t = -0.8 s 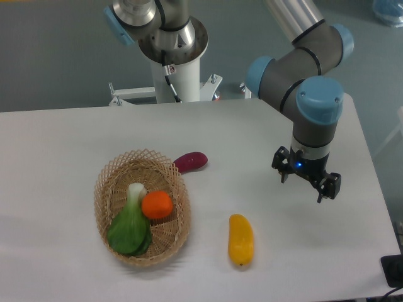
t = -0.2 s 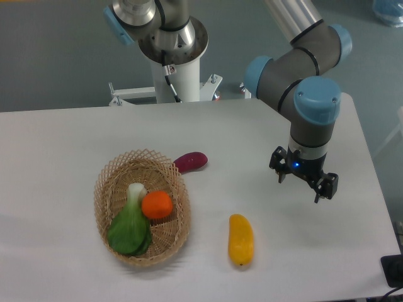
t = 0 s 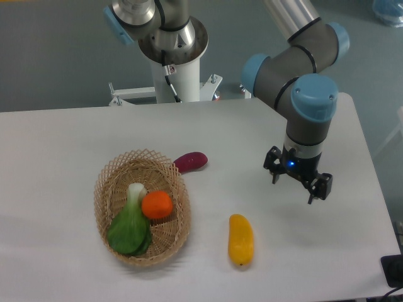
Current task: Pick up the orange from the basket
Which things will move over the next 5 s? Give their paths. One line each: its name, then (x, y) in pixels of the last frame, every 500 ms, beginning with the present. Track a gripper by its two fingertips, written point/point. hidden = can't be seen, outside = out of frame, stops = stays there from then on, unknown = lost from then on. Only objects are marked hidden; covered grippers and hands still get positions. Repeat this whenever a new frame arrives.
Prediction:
orange: (157, 205) (157, 205) (157, 205) (157, 205) (157, 205) (157, 205) (157, 206) (161, 207) (177, 208) (193, 210) (231, 205)
gripper: (311, 199)/(278, 181) (277, 207)/(245, 189) (252, 219)/(219, 200) (210, 231)/(184, 206) (178, 225)/(160, 197) (168, 214)/(153, 186) (165, 217)/(151, 189) (159, 213)/(150, 196) (162, 212)/(153, 198) (193, 218)/(178, 205) (233, 210)/(216, 200)

